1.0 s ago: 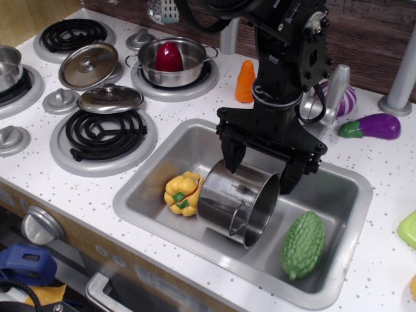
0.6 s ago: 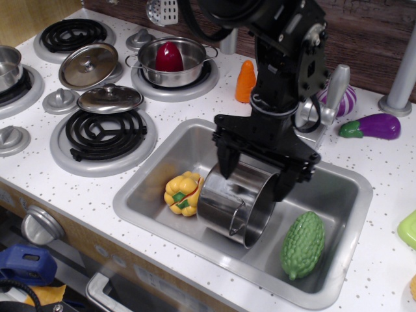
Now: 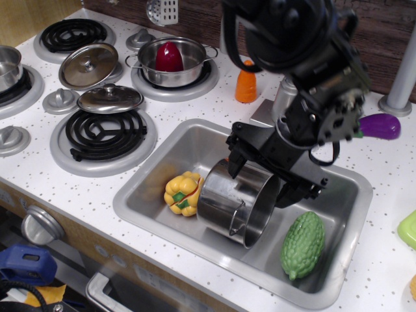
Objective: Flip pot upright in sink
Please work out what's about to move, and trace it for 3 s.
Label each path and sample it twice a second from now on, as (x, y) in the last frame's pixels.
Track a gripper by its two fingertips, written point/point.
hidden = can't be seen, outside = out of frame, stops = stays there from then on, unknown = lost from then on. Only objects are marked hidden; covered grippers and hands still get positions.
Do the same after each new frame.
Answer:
tall steel pot: (238, 203) (237, 202) (235, 196) (231, 192) (240, 203) (240, 209) (238, 209)
black robot gripper: (232, 177)/(278, 206) (231, 182)/(269, 215) (220, 164)/(250, 193) (206, 161)/(228, 177) (200, 184)/(207, 190) (196, 183)/(214, 194) (188, 179)/(218, 198)

